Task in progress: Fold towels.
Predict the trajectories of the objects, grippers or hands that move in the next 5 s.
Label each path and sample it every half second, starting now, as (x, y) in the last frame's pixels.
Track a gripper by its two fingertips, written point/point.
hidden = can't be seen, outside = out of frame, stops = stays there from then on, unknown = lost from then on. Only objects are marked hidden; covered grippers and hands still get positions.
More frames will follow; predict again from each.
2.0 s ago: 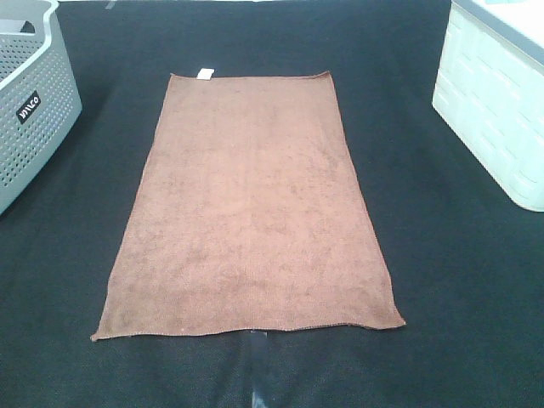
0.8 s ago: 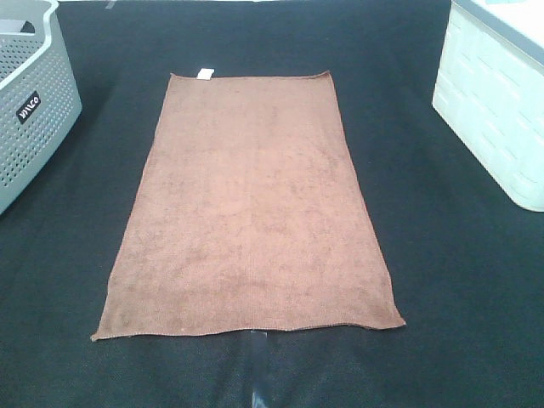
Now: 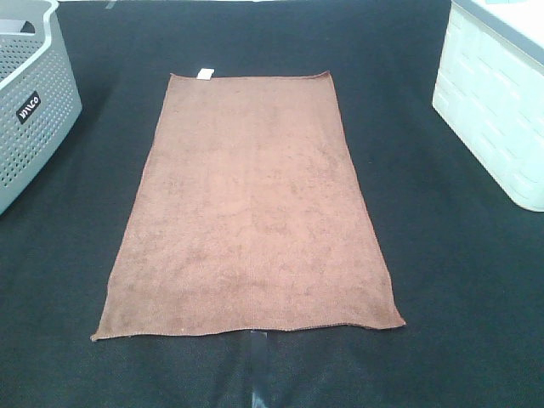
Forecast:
left gripper: outside outside outside outside outside outside outside outside outside (171, 274)/(126, 296) (175, 277)/(146, 293)
right gripper: outside outside outside outside outside outside outside outside outside (376, 274)/(427, 302) (348, 279)/(390, 298)

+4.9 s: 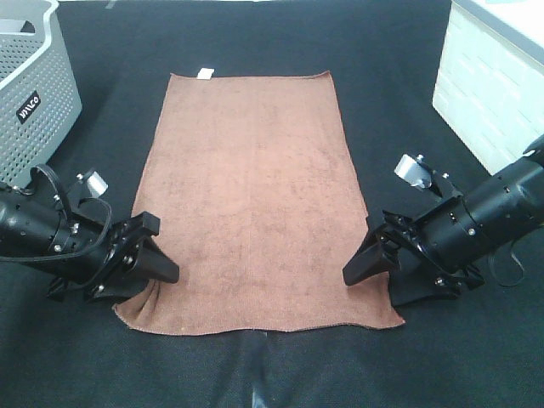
brown towel: (253, 214) (256, 214) (253, 236) (250, 259) (250, 255) (249, 212) (248, 169) (248, 141) (249, 136) (247, 146) (247, 146)
left gripper: (177, 275)/(144, 292) (163, 291)/(158, 296) (140, 317)/(136, 323) (116, 344)/(112, 351) (116, 326)/(111, 332) (141, 227)/(137, 233) (166, 129)/(162, 133) (182, 74)/(178, 78) (182, 78)/(175, 85) (202, 75)/(168, 97) (208, 95)/(174, 116)
right gripper: (345, 278)/(393, 298) (367, 288)/(375, 294) (385, 314)/(390, 320) (403, 341)/(408, 348) (401, 321)/(406, 327) (375, 227)/(380, 232) (350, 133)/(353, 137) (334, 80)/(338, 84) (337, 68)/(343, 73) (319, 87)/(356, 95) (331, 103)/(373, 112)

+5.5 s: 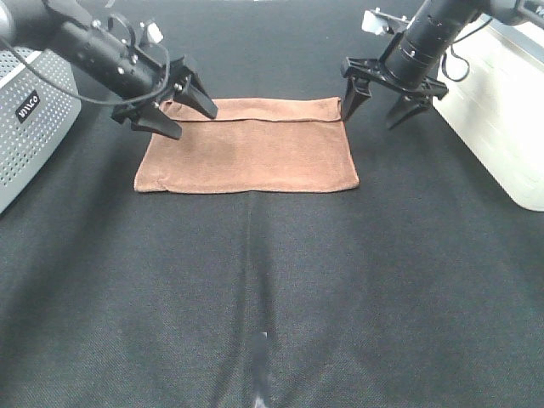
brown towel: (247, 146) (247, 146) (247, 146) (247, 146) (249, 146) (248, 147) (245, 180) (243, 182) (242, 170) (240, 158) (240, 159)
left gripper: (214, 114)/(179, 135) (177, 140)/(134, 164) (165, 149)/(120, 173) (166, 160)/(124, 183) (174, 171)/(149, 183) (159, 174)/(152, 179) (139, 216)/(134, 221) (136, 206)/(131, 210) (140, 174)/(136, 177) (143, 141)/(140, 144) (160, 141)/(120, 158)
right gripper: (343, 118)/(388, 127) (350, 142)/(397, 151) (342, 140)/(388, 152) (328, 154)/(370, 168) (322, 168)/(351, 173) (331, 167)/(340, 170) (347, 207)/(352, 210) (346, 200)/(352, 203) (339, 171)/(344, 174) (333, 142)/(337, 146) (321, 136)/(354, 147)

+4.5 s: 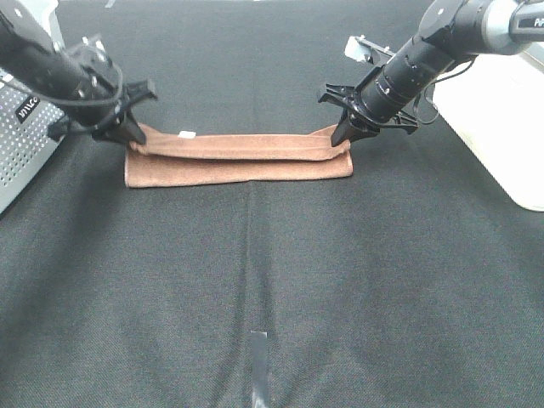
brown towel: (240, 157) (241, 160) (241, 160) (241, 160) (241, 160) (217, 151) (225, 146) (248, 148) (258, 152) stops
left gripper: (144, 139)/(140, 142) (161, 141)/(119, 159) (161, 147)/(122, 164) (159, 154)/(127, 167) (154, 161)/(141, 167) (129, 126)/(125, 130) (170, 93)/(166, 98) (250, 98)/(231, 110) (285, 81)/(248, 106) (239, 39)/(201, 72) (205, 29)/(169, 59)
right gripper: (332, 140)/(337, 144) (320, 135)/(356, 147) (319, 134)/(358, 146) (318, 132)/(359, 145) (316, 131)/(358, 144) (317, 117)/(359, 130) (317, 115)/(360, 129) (316, 120)/(360, 136) (309, 118)/(353, 137) (255, 101)/(295, 126) (223, 114)/(254, 144)

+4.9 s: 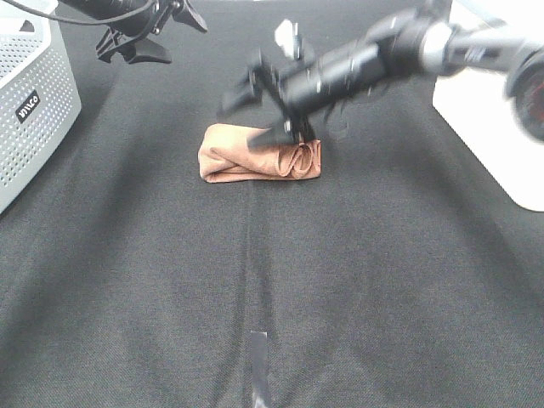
left gripper: (206, 30)/(170, 60) (204, 23)/(165, 50) (177, 26)/(133, 43) outside outside outside outside outside outside outside outside
right gripper: (219, 113)/(250, 144) (251, 121)/(282, 149) (291, 99)/(326, 122) (340, 35)/(390, 52) outside outside outside outside outside outside outside

